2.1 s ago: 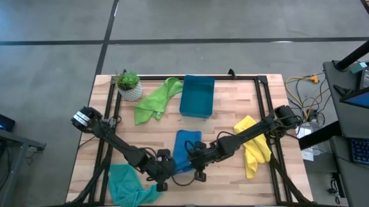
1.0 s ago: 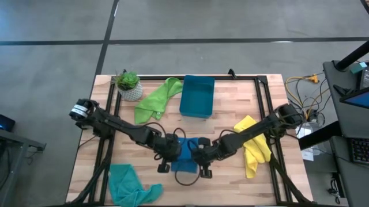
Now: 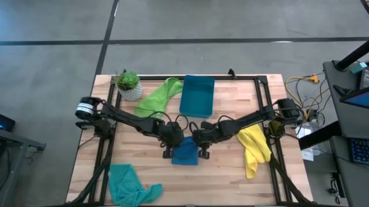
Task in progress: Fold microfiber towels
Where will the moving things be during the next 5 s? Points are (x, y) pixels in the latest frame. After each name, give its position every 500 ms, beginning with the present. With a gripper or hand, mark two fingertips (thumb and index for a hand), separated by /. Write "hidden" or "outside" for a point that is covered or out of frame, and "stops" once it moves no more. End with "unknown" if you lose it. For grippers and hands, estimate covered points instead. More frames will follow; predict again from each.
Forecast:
blue towel: (186, 151) (187, 149) (187, 149) (187, 149) (187, 149) (188, 148) (188, 154) (186, 149) (184, 140) stops
robot's left gripper: (179, 145)/(179, 145) (177, 134)/(178, 137) (174, 140)/(175, 144) (173, 149)/(173, 152) (170, 158)/(170, 161) (168, 161)/(169, 164) (176, 158)/(176, 161) (185, 147)/(185, 151) (184, 137)/(185, 143) (183, 132)/(184, 141) (179, 138)/(179, 141)
robot's right gripper: (197, 143)/(197, 143) (198, 137)/(199, 135) (196, 147)/(197, 142) (198, 165)/(197, 159) (200, 162)/(198, 155) (199, 155)/(199, 154) (199, 154)/(199, 154) (194, 147)/(194, 147) (192, 137)/(192, 137) stops

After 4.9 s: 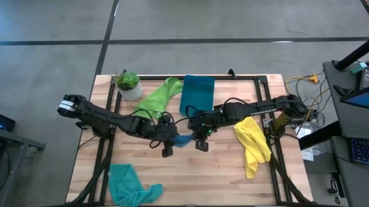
blue towel: (182, 140) (181, 139) (182, 128) (195, 98) (197, 93) (199, 95) (199, 94) (199, 92) (199, 90) stops
robot's left gripper: (179, 135)/(180, 141) (176, 140)/(176, 140) (178, 126)/(178, 126) (192, 92)/(192, 92) (190, 91)/(190, 91) (194, 97)/(194, 97) (191, 91)/(191, 91) (194, 84)/(194, 84) stops
robot's right gripper: (192, 137)/(192, 137) (191, 137)/(191, 136) (202, 125)/(203, 119) (215, 121)/(216, 117) (223, 119)/(224, 117) (225, 114)/(226, 113) (214, 104)/(216, 100) (197, 100)/(204, 90) (196, 98)/(202, 89) (204, 95)/(209, 89) (206, 92)/(206, 92)

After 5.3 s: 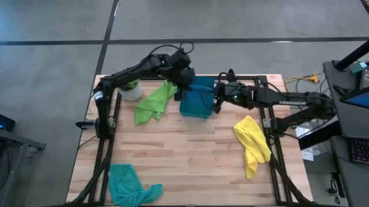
blue towel: (201, 89) (201, 85) (200, 82) (198, 78) (199, 82) (199, 87) stops
hand on the left: outside outside (179, 197)/(178, 191) (174, 187)/(176, 181) (176, 197)/(178, 192) (174, 201)/(177, 196) (174, 200)/(177, 195) (173, 197)/(176, 191) (174, 192)/(173, 187) (165, 193)/(166, 186) (151, 200)/(157, 190)
robot's left gripper: (190, 87)/(190, 87) (189, 86)/(189, 86) (192, 65)/(192, 65) (189, 70)/(189, 70) (189, 79)/(189, 79) (188, 86)/(188, 86) (188, 87)/(188, 87) (189, 83)/(189, 83) (187, 77)/(187, 82) (182, 69)/(183, 74) (177, 68)/(179, 73)
robot's right gripper: (210, 89)/(210, 89) (210, 92)/(210, 92) (211, 73)/(211, 73) (209, 76)/(209, 76) (208, 86)/(208, 86) (208, 90)/(208, 90) (208, 90)/(208, 90) (208, 89)/(208, 88) (208, 85)/(211, 83) (205, 87)/(207, 85) (206, 84)/(206, 84)

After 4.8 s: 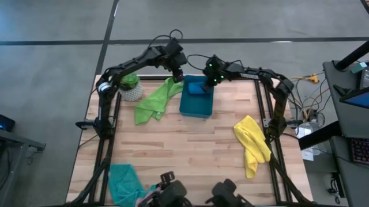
green towel: (157, 101) (157, 101) (157, 101) (157, 101) (157, 101) (157, 101) (157, 101) (158, 102) (159, 103) (165, 108) (162, 106)
hand on the left: (153, 198)/(159, 189) (148, 201)/(155, 191) (146, 203)/(153, 193) (144, 205)/(149, 196) outside outside outside outside outside outside outside
robot's left gripper: (179, 68)/(181, 73) (176, 68)/(178, 73) (176, 68)/(178, 73) (172, 70)/(174, 75) (158, 107)/(157, 110) (162, 103)/(162, 108) (160, 104)/(160, 110) (161, 108)/(161, 114) (163, 104)/(163, 105) (163, 103)/(163, 104) (162, 87)/(162, 87)
robot's right gripper: (204, 85)/(205, 85) (205, 81)/(205, 81) (210, 86)/(210, 86) (213, 76)/(213, 76) (225, 111)/(225, 111) (221, 114)/(221, 114) (221, 115)/(221, 115) (220, 114)/(220, 114) (220, 114)/(220, 114) (211, 108)/(211, 107) (184, 106)/(184, 102)

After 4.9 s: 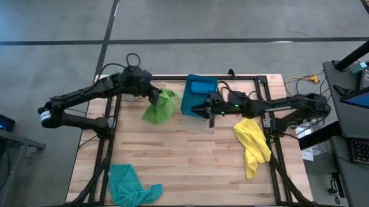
green towel: (161, 106) (167, 103) (170, 101) (170, 102) (171, 102) (173, 105) (176, 111) (176, 128) (173, 154) (179, 168) (180, 168)
robot's left gripper: (162, 90)/(162, 91) (166, 82)/(166, 82) (166, 83)/(167, 83) (168, 84)/(168, 84) (169, 83)/(169, 83) (169, 84)/(169, 84) (164, 93)/(164, 93) (154, 103)/(154, 103) (144, 138)/(144, 138) (154, 146)/(154, 146) (157, 149)/(157, 149)
robot's right gripper: (190, 109)/(190, 107) (170, 97)/(172, 90) (173, 91)/(175, 86) (175, 88)/(177, 83) (174, 90)/(175, 90) (180, 95)/(180, 95) (198, 92)/(198, 92) (218, 103)/(218, 103) (213, 152)/(213, 152) (212, 186)/(212, 186) (208, 181)/(210, 178)

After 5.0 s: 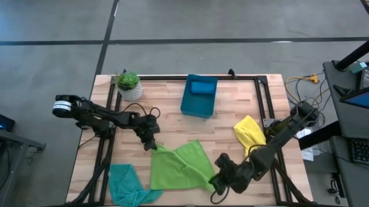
green towel: (180, 168) (181, 168) (183, 168) (186, 163) (188, 158) (186, 155) (179, 147) (182, 145) (185, 144) stops
robot's left gripper: (157, 149)/(157, 149) (157, 148)/(157, 148) (157, 147)/(157, 147) (159, 141)/(159, 141) (161, 133)/(161, 133) (157, 129)/(159, 134) (153, 120)/(157, 125) (151, 119)/(155, 124) (155, 145)/(154, 151) (153, 165)/(152, 169) (155, 164)/(154, 168)
robot's right gripper: (208, 181)/(210, 178) (198, 143)/(198, 143) (194, 146)/(194, 146) (207, 135)/(207, 135) (218, 131)/(218, 131) (219, 127)/(219, 127) (203, 128)/(203, 128) (213, 127)/(213, 127) (213, 146)/(213, 146) (218, 160)/(218, 160) (216, 162)/(216, 162)

